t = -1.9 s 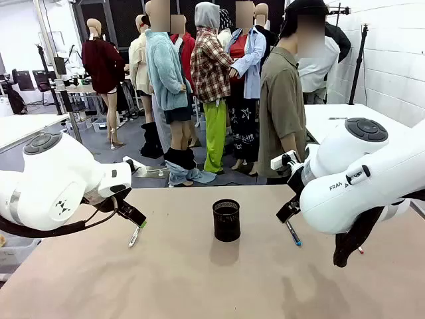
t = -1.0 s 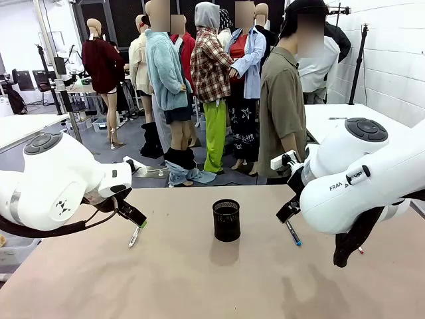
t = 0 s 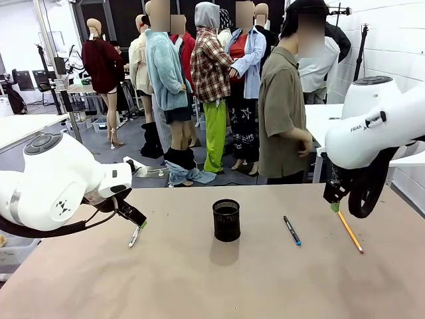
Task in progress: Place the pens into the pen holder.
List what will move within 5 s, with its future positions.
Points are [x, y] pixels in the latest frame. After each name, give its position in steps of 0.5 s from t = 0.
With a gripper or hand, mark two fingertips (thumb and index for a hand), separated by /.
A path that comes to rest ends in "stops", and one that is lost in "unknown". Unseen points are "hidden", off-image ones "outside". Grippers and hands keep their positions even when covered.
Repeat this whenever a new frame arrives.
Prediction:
orange pencil: [350, 232] [350, 232] [350, 232] [349, 232] [349, 232] [343, 230] [337, 216] [322, 191] [271, 150] [231, 146] [235, 146]
black marker with pink end: [339, 118] [339, 118] [339, 118] [335, 111] [331, 104] [327, 105] hidden hidden hidden hidden hidden
hand on the left: [309, 148]/[301, 156] [355, 124]/[362, 127] [355, 132]/[362, 135] [343, 119]/[347, 122] [330, 106]/[333, 109] [325, 105]/[328, 108] outside outside outside outside outside
robot's right gripper: [363, 200]/[336, 209] [361, 218]/[335, 224] [356, 226]/[330, 231] [357, 230]/[330, 234] [353, 230]/[336, 233] [345, 231]/[341, 231] [339, 227]/[337, 228] [321, 190]/[319, 191] [270, 152]/[270, 153] [233, 148]/[232, 149] [234, 148]/[234, 148]

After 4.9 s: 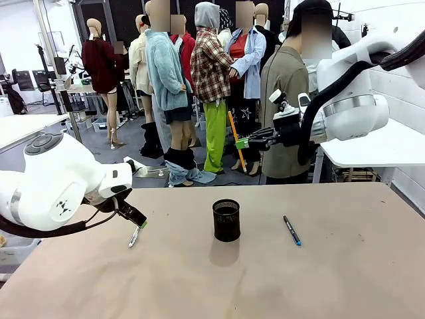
orange pencil: [238, 142] [223, 164] [218, 180] [219, 188] [218, 203] [218, 209] stops
orange pencil: hidden hidden hidden hidden hidden hidden [313, 112] hidden hidden [252, 134] [245, 140]
black marker with pink end: hidden hidden hidden hidden hidden hidden hidden hidden hidden [252, 136] [246, 142]
hand on the left: outside [341, 109]/[344, 116] [340, 111]/[342, 117] outside outside outside [317, 110]/[319, 116] [299, 116]/[303, 121] [273, 124]/[275, 130] [252, 132]/[254, 138] [248, 138]/[250, 144]
hand on the right: outside outside outside outside outside outside [309, 108]/[314, 112] [296, 113]/[299, 118] [273, 122]/[274, 128] [256, 133]/[255, 139] [254, 142]/[253, 149]
robot's right gripper: [237, 145]/[237, 145] [220, 165]/[220, 166] [217, 179]/[217, 180] [220, 190]/[220, 191] [220, 193]/[220, 195] [231, 185]/[230, 193] [268, 166]/[264, 175] [292, 166]/[283, 174] [301, 176]/[291, 184] [292, 195]/[280, 204] [292, 209]/[277, 216]

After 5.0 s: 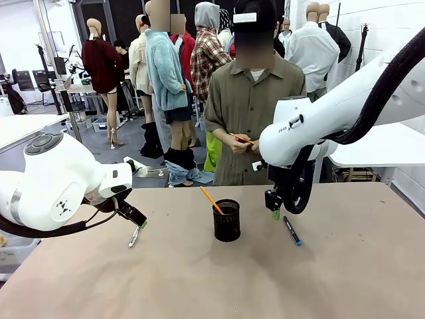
black pen with blue end: [292, 231] [292, 231] [292, 231] [292, 231] [281, 222] [259, 205] [254, 197] [262, 195] [281, 190] [310, 184] [314, 181]
orange pencil: [245, 140] [230, 138] [217, 138] [216, 141] [218, 141] [224, 141] [226, 151] [225, 168] [227, 189] [231, 208] [233, 213]
black marker with pink end: [246, 142] [232, 141] [222, 142] [220, 144] [222, 144] [227, 144] [228, 154] [224, 172] [224, 192] [227, 213] [227, 221]
hand on the left: [248, 138]/[250, 144] [231, 137]/[233, 143] [217, 137]/[220, 142] [216, 139]/[219, 145] [218, 139]/[221, 145] [224, 139]/[227, 144] [226, 150]/[230, 154] [223, 169]/[229, 170] [223, 191]/[230, 191] [225, 206]/[236, 205] [225, 187]/[236, 185]
robot's right gripper: [292, 209]/[277, 216] [294, 221]/[278, 227] [298, 224]/[282, 230] [292, 226]/[286, 228] [283, 222]/[280, 223] [260, 201]/[258, 203] [255, 195]/[254, 197] [259, 197]/[259, 199] [277, 185]/[278, 187] [310, 184]/[311, 186] [320, 182]/[321, 184]

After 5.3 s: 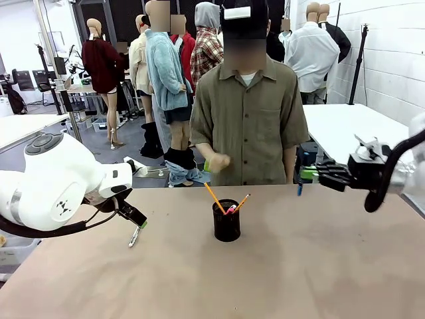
black pen with blue end: [303, 174] [274, 175] [245, 176] [225, 179] [221, 187] [219, 194] [220, 201] [224, 214] stops
hand on the left: [224, 161]/[229, 161] [214, 174]/[216, 177] [204, 187]/[203, 193] [199, 195]/[195, 203] [203, 195]/[200, 204] [209, 194]/[206, 203] stops
robot's right gripper: [304, 174]/[305, 176] [264, 152]/[264, 154] [230, 167]/[230, 169] [225, 175]/[225, 176] [220, 181]/[220, 182] [218, 186]/[218, 188] [217, 192]/[217, 194] [221, 186]/[221, 193] [247, 165]/[247, 175] [291, 160]/[288, 169] [331, 163]/[323, 168]

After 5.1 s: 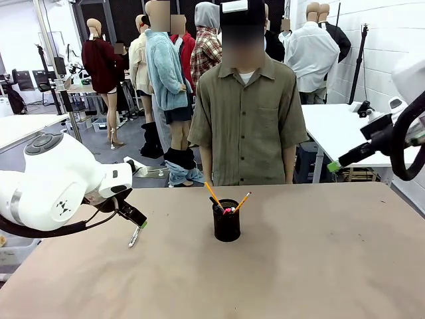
white marker: [137, 232] [137, 232] [137, 232] [137, 232] [137, 232] [138, 232] [139, 232] [154, 217] [174, 198] [185, 187] [192, 181]
robot's left gripper: [143, 225]/[121, 211] [143, 225]/[121, 211] [130, 224]/[108, 212] [145, 223]/[123, 214] [148, 229]/[126, 222] [147, 234]/[127, 227] [141, 233]/[132, 230] [139, 231]/[136, 230] [152, 209]/[150, 207] [198, 166]/[196, 164] [183, 193]/[182, 191]
robot's right gripper: [338, 165]/[328, 169] [365, 166]/[353, 171] stops

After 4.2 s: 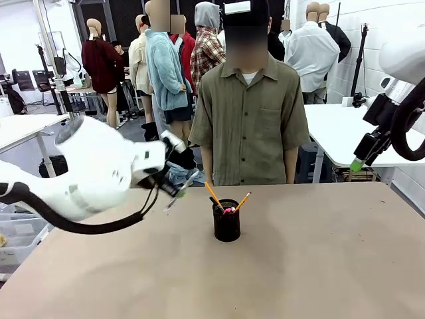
white marker: [181, 191] [188, 185] [195, 178] [201, 172] [210, 174] [220, 177] [225, 180] [225, 186] [225, 191] [225, 200] [225, 209]
robot's left gripper: [180, 194]/[178, 192] [178, 180]/[177, 178] [196, 187]/[196, 185] [206, 175]/[205, 173] [211, 175]/[210, 174] [228, 174]/[227, 172] [230, 182]/[229, 181] [229, 187]/[228, 186] [229, 193]/[228, 191] [231, 194]/[227, 189] [222, 182]/[215, 172]

